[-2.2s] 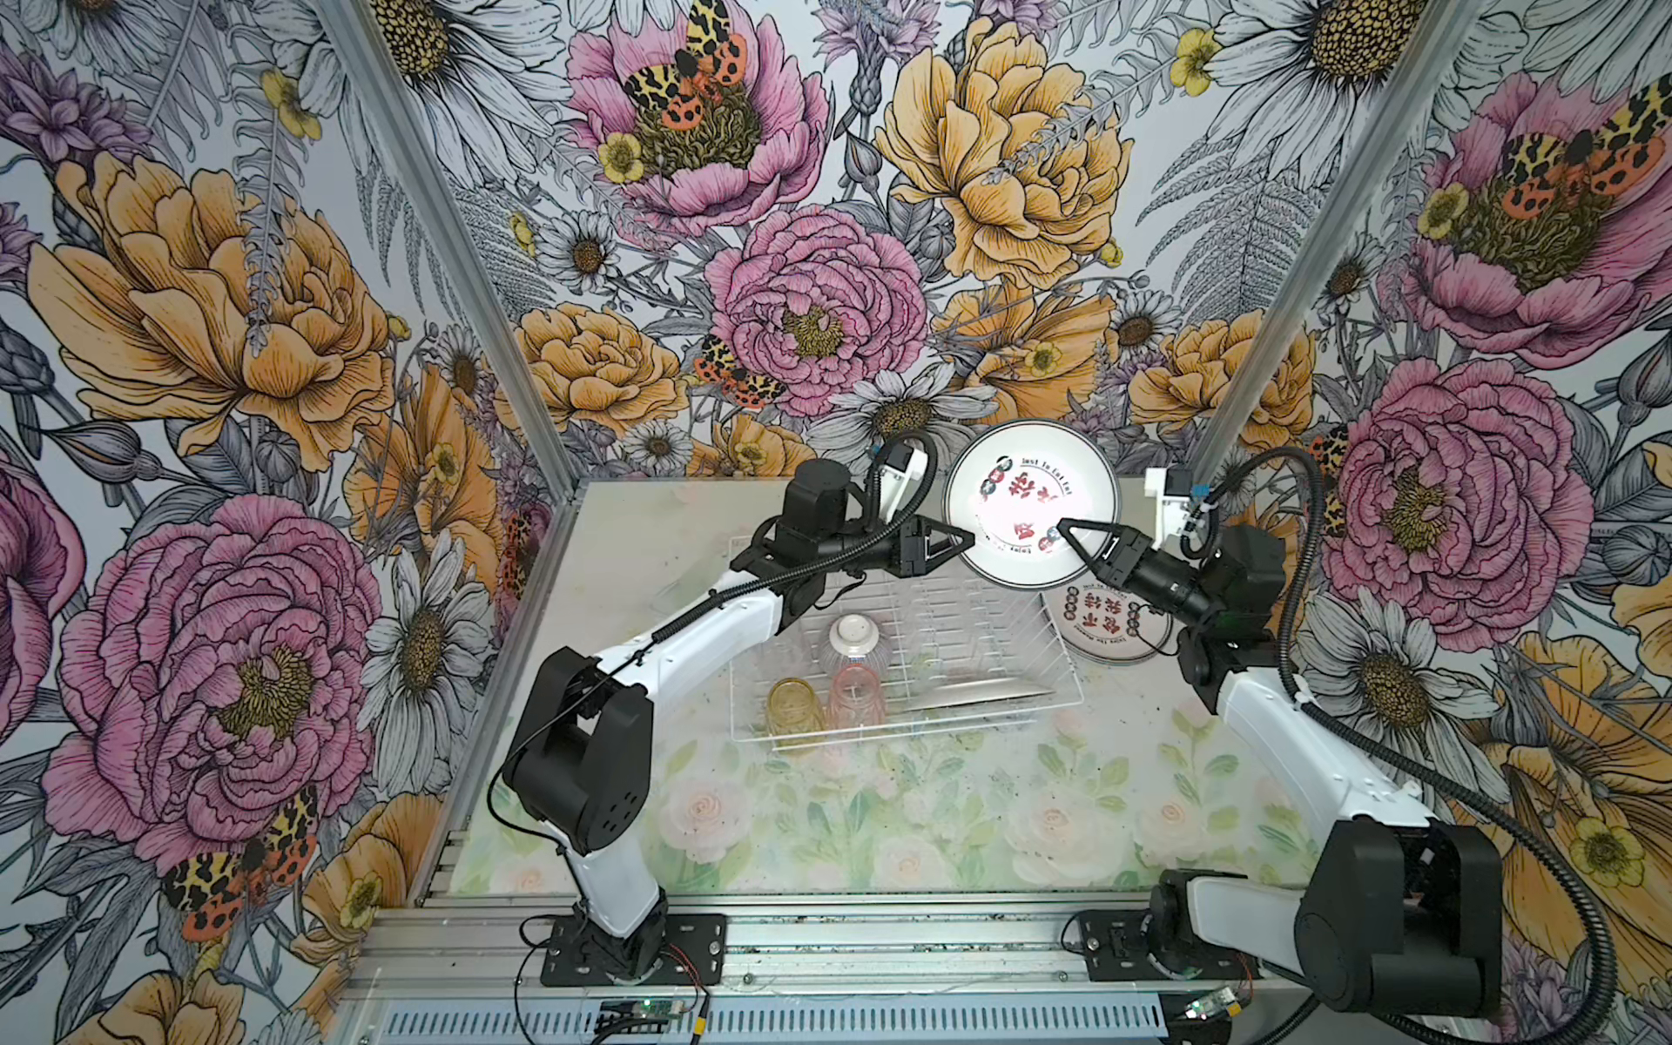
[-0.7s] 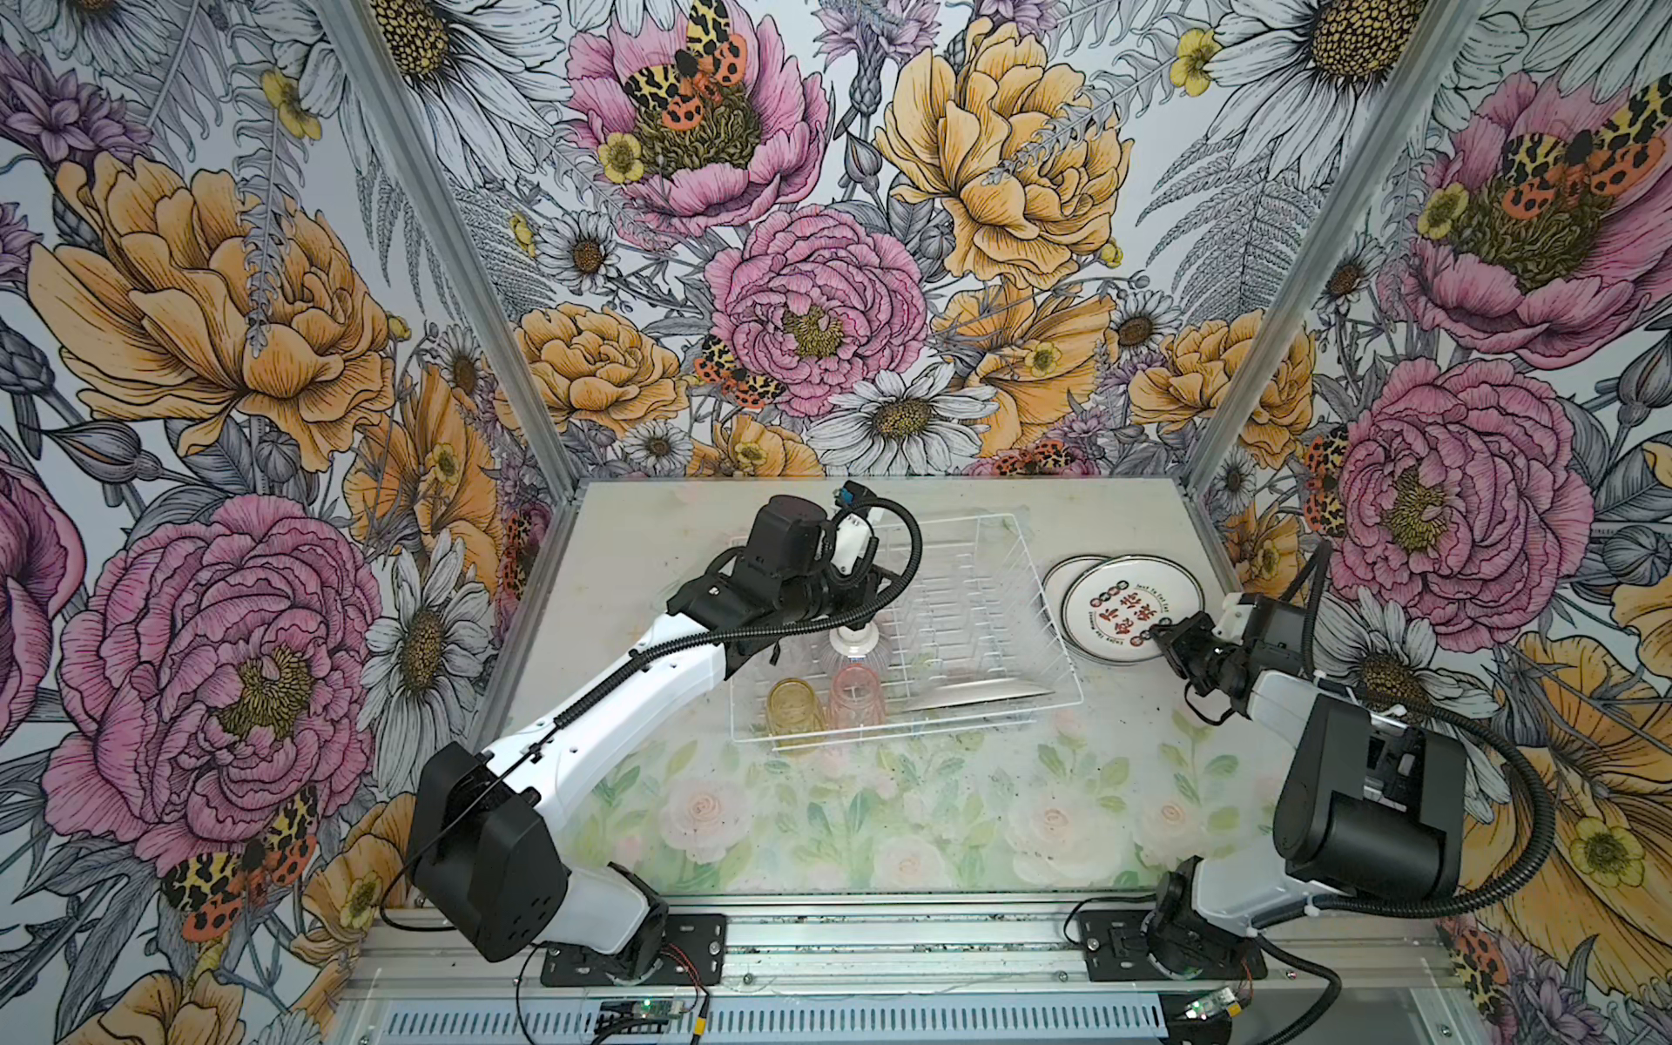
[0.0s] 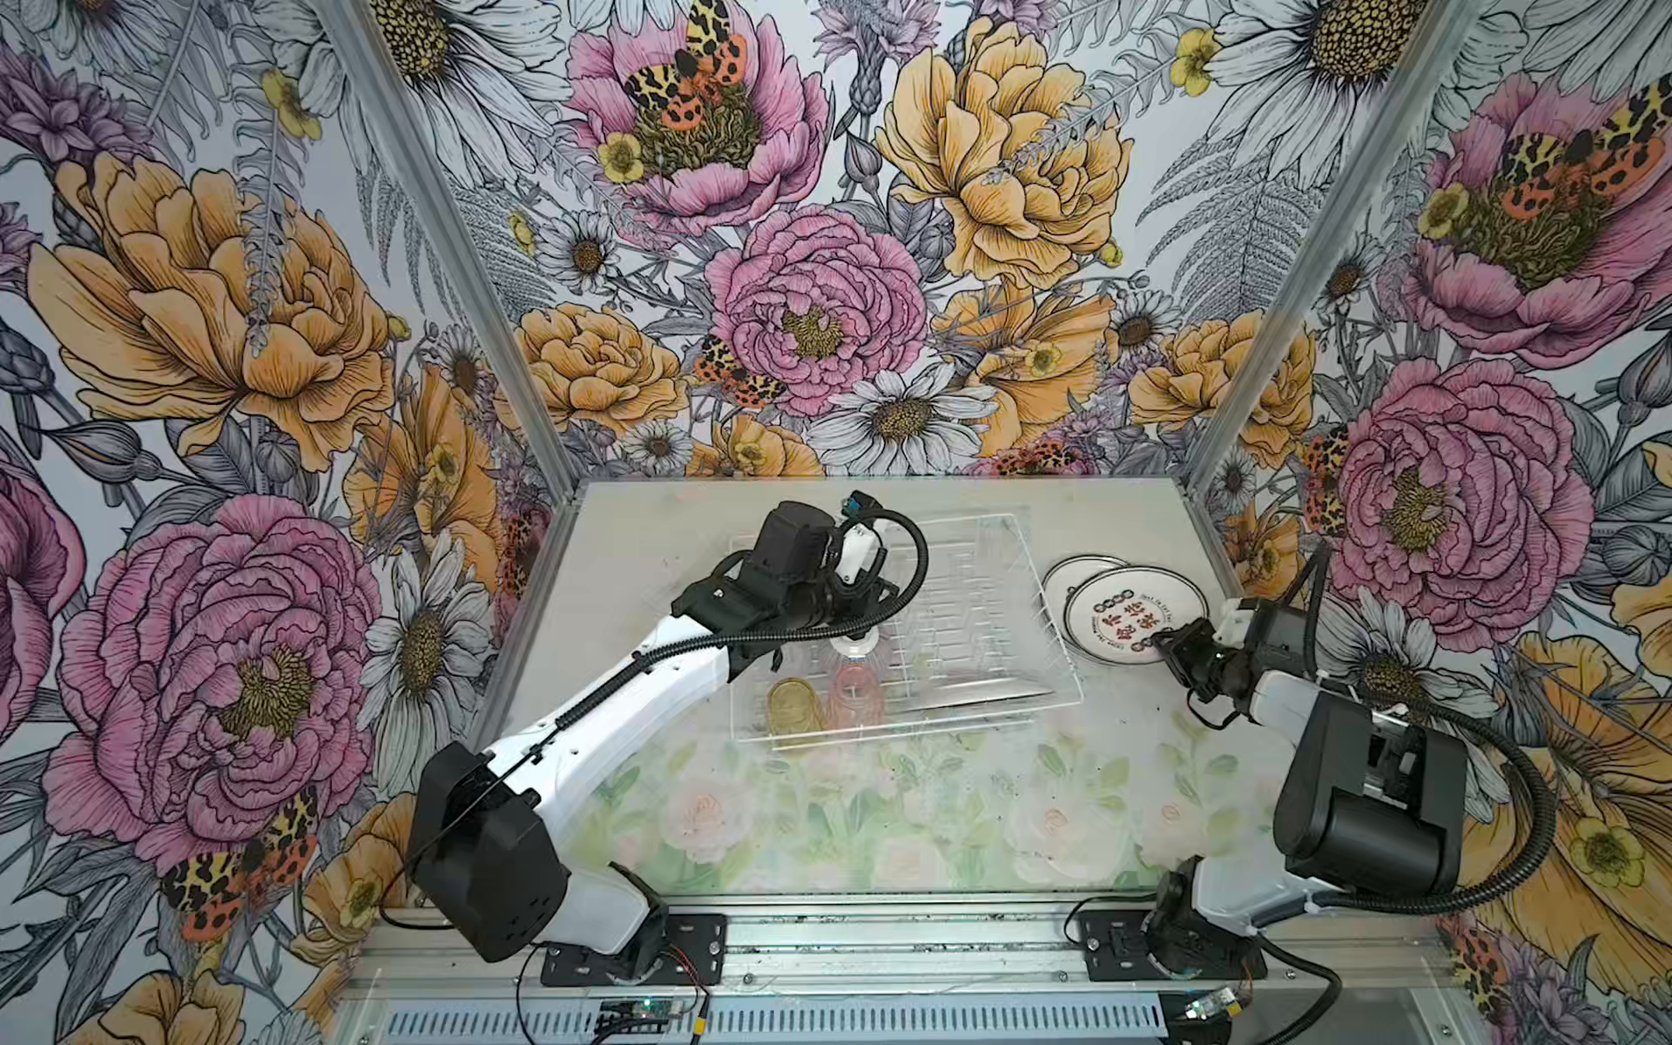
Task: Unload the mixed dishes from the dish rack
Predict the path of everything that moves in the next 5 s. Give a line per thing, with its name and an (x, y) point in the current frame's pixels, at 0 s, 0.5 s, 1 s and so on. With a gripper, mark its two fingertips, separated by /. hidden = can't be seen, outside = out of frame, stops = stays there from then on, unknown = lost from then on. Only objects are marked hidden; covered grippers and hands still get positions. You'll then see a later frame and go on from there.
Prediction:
green-rimmed white plate: (977, 692) (977, 692) (977, 692) (977, 692) (977, 692) hidden hidden hidden (977, 684) (969, 665) (964, 644)
left gripper: (886, 611)/(883, 590) (888, 622)/(894, 601) (894, 639)/(908, 619) (929, 710)/(945, 688) (941, 722)/(957, 697) (955, 726)/(969, 701) (971, 725)/(982, 702) (987, 724)/(995, 703) (981, 712)/(986, 701) (948, 694)/(954, 684) (918, 675)/(923, 665)
right gripper: (1152, 637)/(1157, 645) (1149, 635)/(1156, 647) (1147, 631)/(1155, 647) (1136, 621)/(1143, 641) (1101, 614)/(1109, 637) (1089, 612)/(1096, 635) stops

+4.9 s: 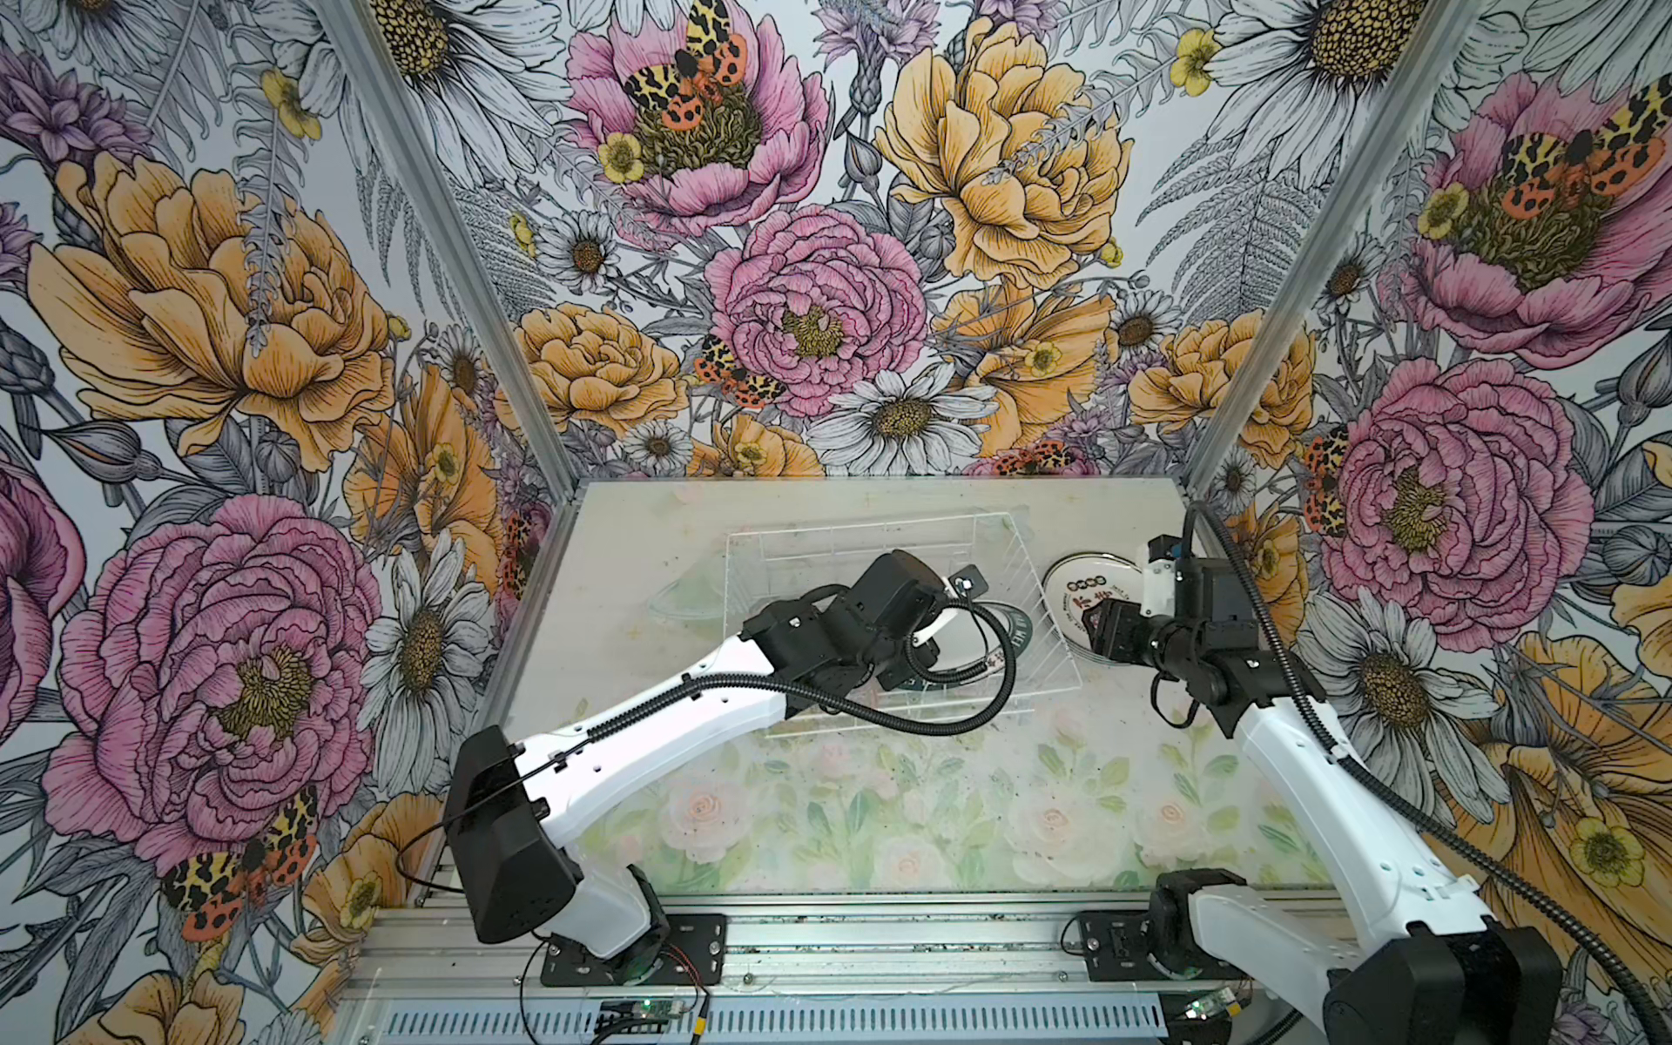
green-rimmed white plate: (961, 648) (972, 630) (967, 611) (942, 563) (948, 541) (969, 538) (986, 543) (1010, 549) (1062, 561) (1118, 584) (1131, 603)
left gripper: (920, 679)/(925, 669) (912, 658)/(917, 648) (904, 635)/(907, 627) (876, 579)/(876, 571) (880, 549)/(878, 541) (901, 543)/(899, 538) (918, 547)/(916, 542) (931, 560)/(926, 553) (902, 584)/(896, 570) (858, 608)/(853, 589) (836, 617)/(836, 596)
right gripper: (1084, 614)/(1092, 637) (1082, 614)/(1089, 637) (1079, 614)/(1087, 635) (1060, 607)/(1071, 624) (1029, 598)/(1042, 606) (1021, 575)/(1032, 590) (1027, 564)/(1036, 576) (1044, 560)/(1050, 568) (1092, 578)/(1098, 586) (1144, 607)/(1149, 615) (1155, 627)/(1160, 635)

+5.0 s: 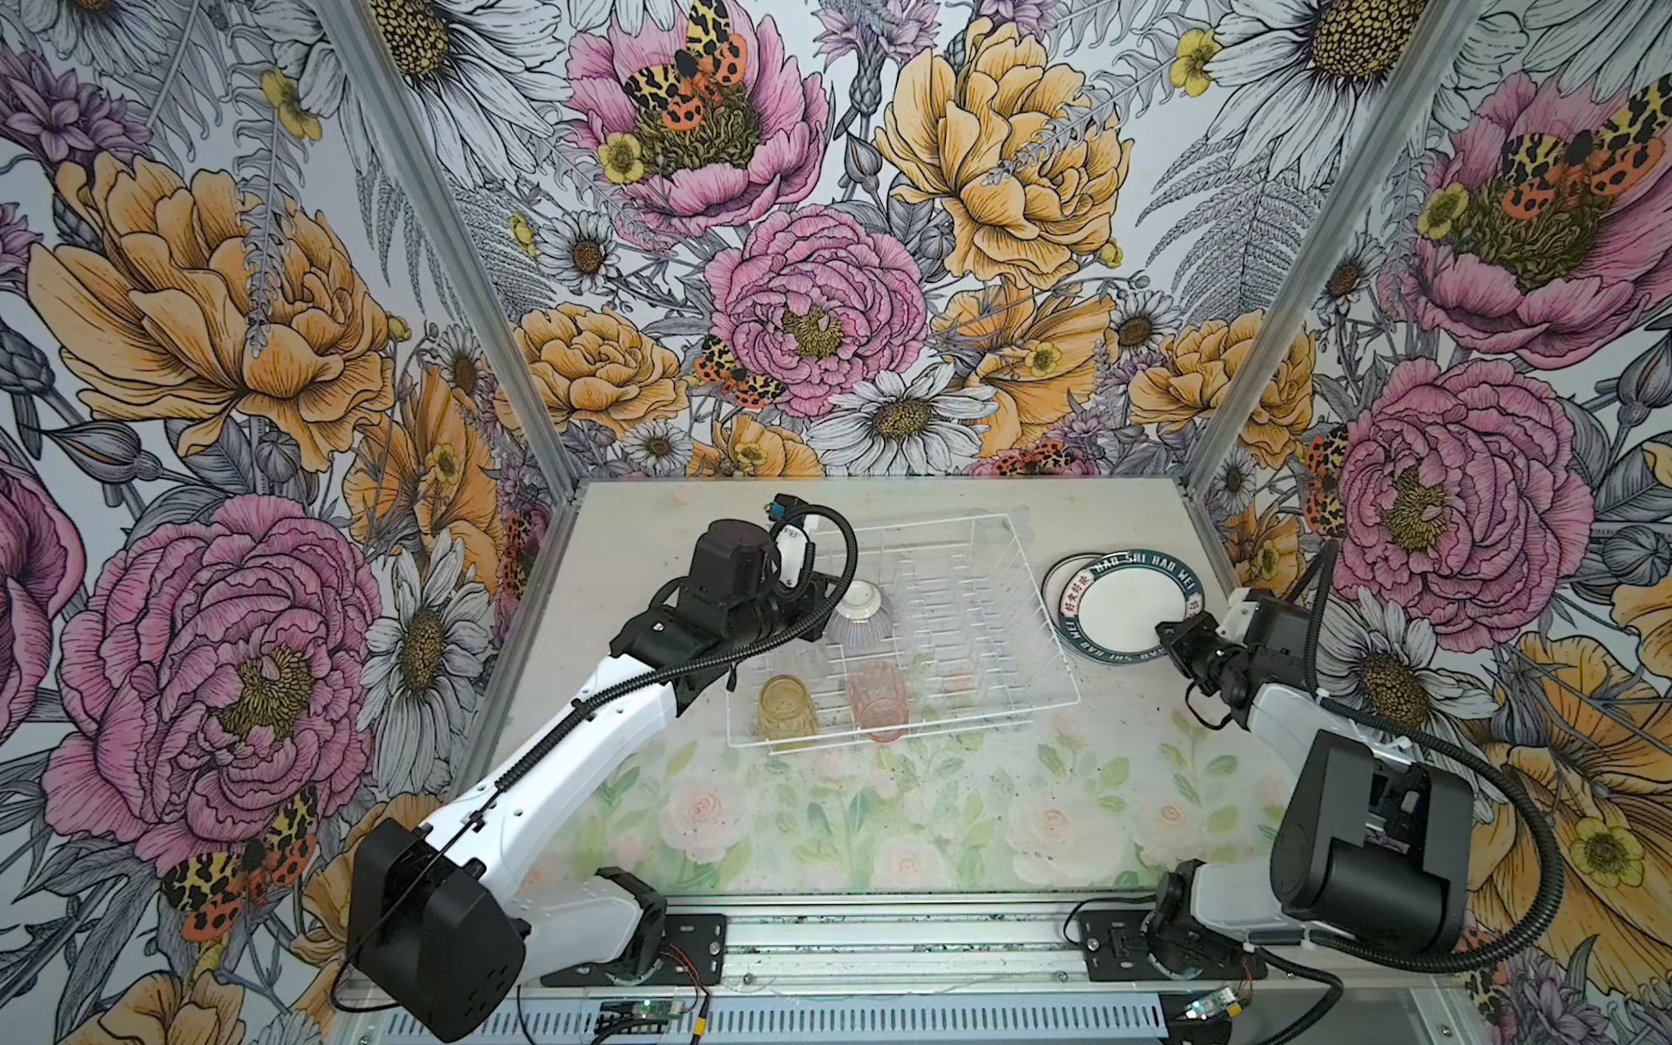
left gripper: (836, 617)/(836, 596) (833, 617)/(833, 596) (820, 621)/(822, 600) (806, 625)/(809, 604) (768, 638)/(771, 619) (744, 648)/(747, 630) (738, 657)/(741, 638) (733, 667)/(735, 648) (733, 670)/(735, 654) (737, 663)/(737, 653) (740, 647)/(740, 640)
right gripper: (1155, 627)/(1160, 635) (1149, 624)/(1155, 632) (1151, 632)/(1156, 641) (1154, 634)/(1160, 647) (1145, 619)/(1154, 636) (1130, 612)/(1141, 628) (1121, 598)/(1131, 615) (1112, 576)/(1122, 594) (1037, 601)/(1048, 613) (1029, 615)/(1040, 622) (1037, 616)/(1042, 621)

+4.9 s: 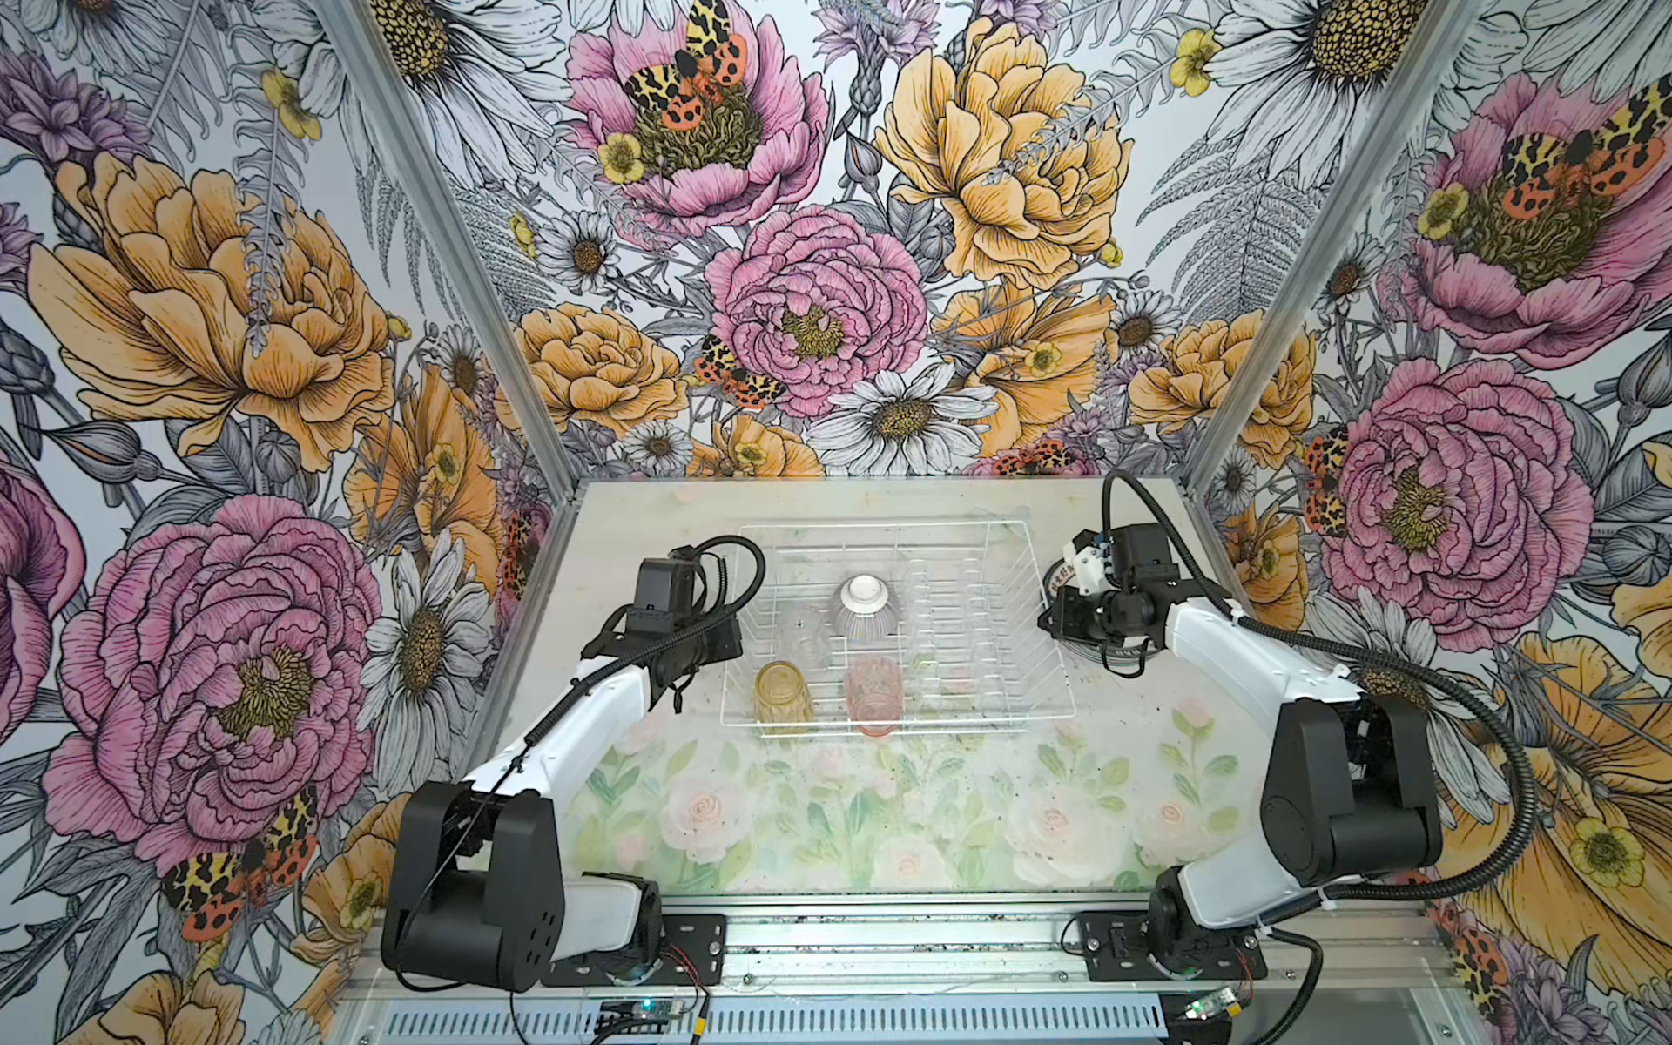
clear glass cup: (797, 632) (802, 617) (802, 617) (802, 617) hidden hidden hidden hidden hidden hidden (826, 601)
left gripper: (739, 651)/(739, 643) (745, 635)/(745, 627) (773, 631)/(777, 607) (806, 626)/(817, 597) (816, 637)/(831, 605) (820, 639)/(836, 606) (820, 638)/(836, 606) (816, 636)/(831, 606) (812, 634)/(828, 605) (816, 624)/(829, 596) (826, 603)/(831, 577)
right gripper: (1037, 619)/(1042, 624) (1037, 603)/(1042, 609) (1033, 574)/(1043, 590) (1043, 567)/(1051, 585) (1045, 567)/(1053, 585) (1045, 568)/(1053, 586) (1045, 569)/(1053, 588) (1044, 571)/(1052, 589) (1040, 573)/(1048, 591) (1029, 576)/(1038, 593) (1008, 580)/(1019, 593)

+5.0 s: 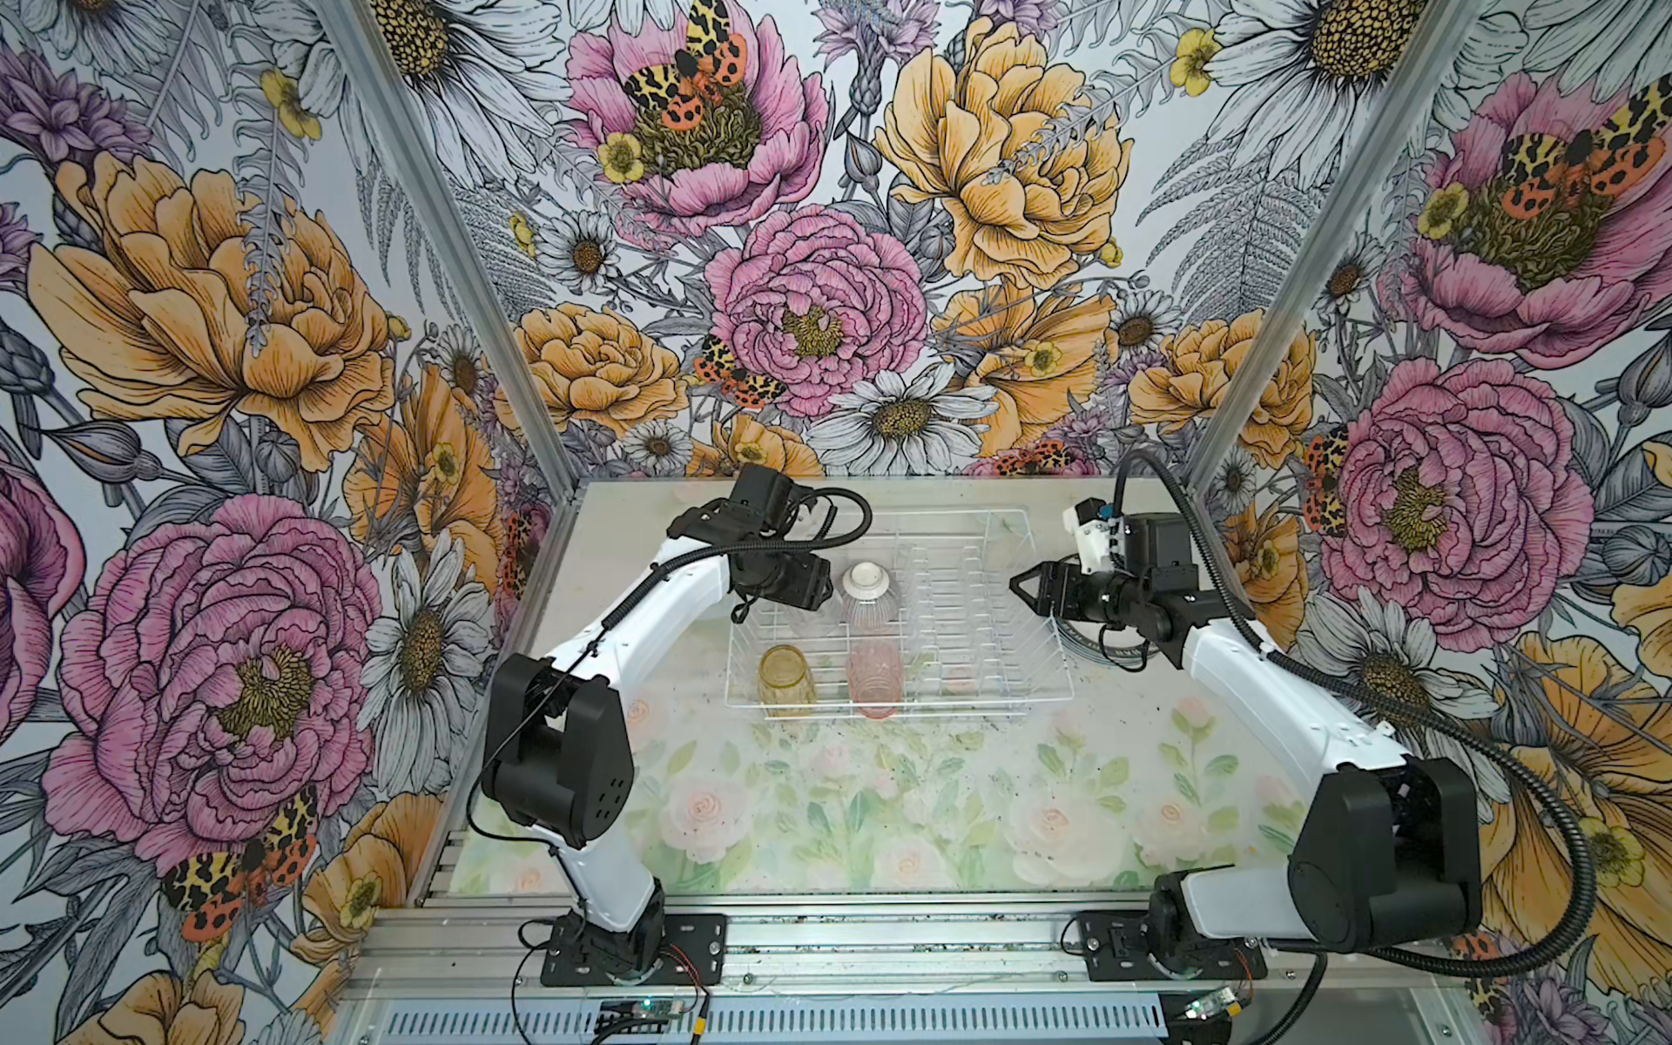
clear glass cup: (826, 601) (849, 576) (876, 548) (891, 528) (899, 522) (904, 522) (907, 522) (909, 530) hidden hidden hidden
left gripper: (826, 603)/(831, 577) (847, 575)/(844, 556) (869, 545)/(861, 534) (880, 524)/(872, 516) (886, 520)/(878, 512) (896, 520)/(889, 512) (901, 520)/(894, 512) (889, 539)/(880, 526) (833, 581)/(831, 560) (787, 616)/(790, 590) (779, 624)/(783, 598)
right gripper: (1008, 580)/(1019, 593) (967, 573)/(978, 582) (938, 565)/(948, 572) (928, 551)/(937, 562) (916, 545)/(926, 555) (904, 528)/(912, 541) (904, 528)/(912, 538) (909, 559)/(920, 572) (938, 666)/(960, 688) (959, 757)/(991, 785) (945, 779)/(981, 806)

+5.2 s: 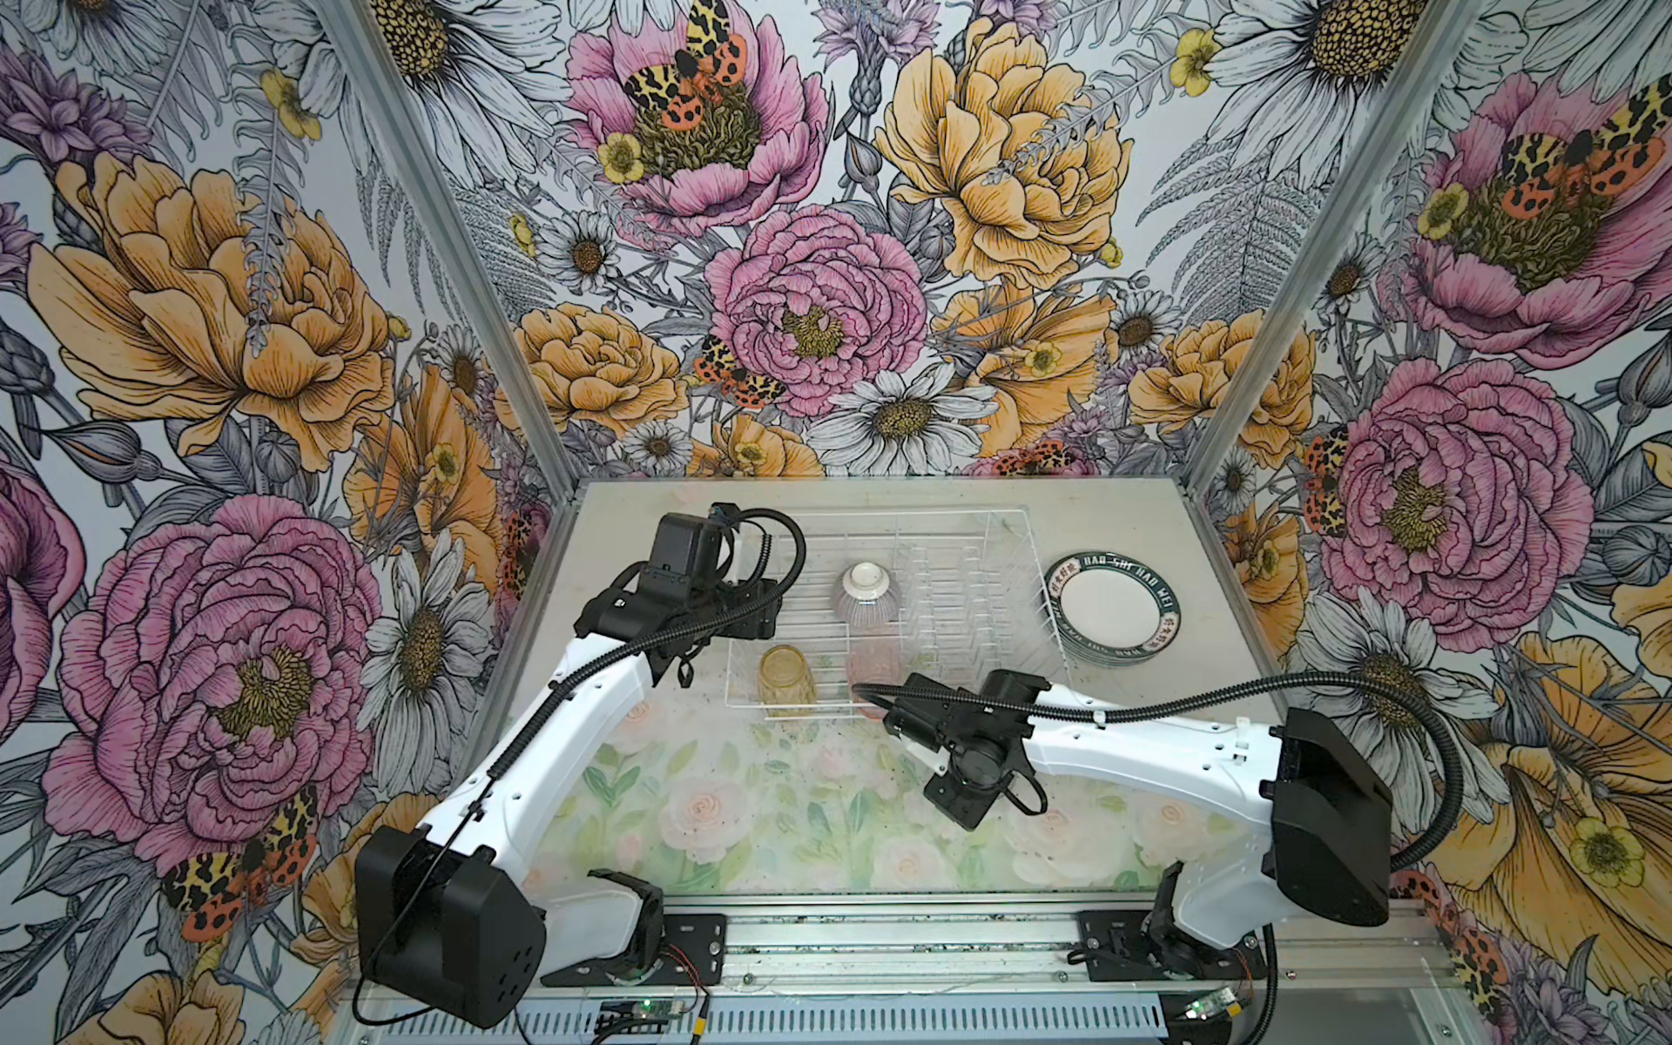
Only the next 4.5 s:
left gripper: (776, 627)/(781, 601) (776, 627)/(781, 601) (778, 632)/(784, 606) (786, 648)/(791, 621) (793, 667)/(799, 637) (802, 698)/(812, 664) stops
right gripper: (940, 786)/(977, 812) (938, 784)/(974, 810) (935, 781)/(977, 810) (944, 727)/(980, 761) (953, 679)/(984, 716) (961, 651)/(990, 690) (968, 650)/(996, 690) (971, 648)/(1000, 689) (968, 648)/(996, 687) (959, 648)/(987, 684)

